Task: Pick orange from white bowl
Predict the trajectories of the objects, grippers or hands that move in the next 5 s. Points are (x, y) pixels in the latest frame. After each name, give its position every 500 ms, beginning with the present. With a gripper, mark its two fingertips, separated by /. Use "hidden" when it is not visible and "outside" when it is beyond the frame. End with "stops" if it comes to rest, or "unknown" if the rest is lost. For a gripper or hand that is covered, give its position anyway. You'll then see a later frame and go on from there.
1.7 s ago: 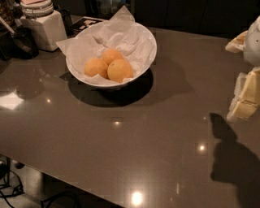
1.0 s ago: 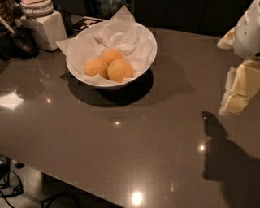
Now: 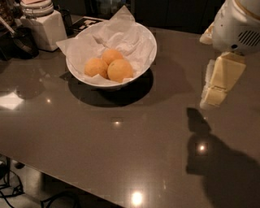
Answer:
robot gripper: (205, 106)/(201, 40) (174, 90)/(181, 36) (149, 80)/(163, 32) (126, 74)/(146, 30) (113, 69)/(138, 28) (105, 66)/(136, 28) (102, 65)/(135, 35) (103, 66)/(131, 43) (102, 68)/(128, 46) (102, 69)/(128, 48) (107, 71)/(130, 53)

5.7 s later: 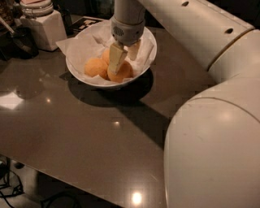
orange: (120, 71) (120, 71) (120, 71) (120, 71) (120, 71) (120, 71) (121, 71) (121, 71) (121, 71) (119, 66) (118, 61)
robot gripper: (113, 73)/(132, 59) (116, 77)/(137, 62) (116, 78)/(136, 63) (114, 78)/(133, 63) (112, 79)/(130, 62) (110, 80)/(128, 63) (110, 81)/(128, 65) (111, 81)/(127, 65) (111, 81)/(127, 65) (110, 76)/(126, 60) (109, 71)/(125, 54)

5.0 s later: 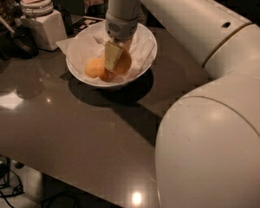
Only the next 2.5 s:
orange: (118, 61) (119, 62) (119, 62) (120, 64) (123, 71) (125, 75)
robot gripper: (109, 71)/(125, 54) (108, 71)/(126, 54) (108, 71)/(127, 53) (107, 73)/(129, 54) (107, 79)/(134, 60) (106, 82)/(137, 63)

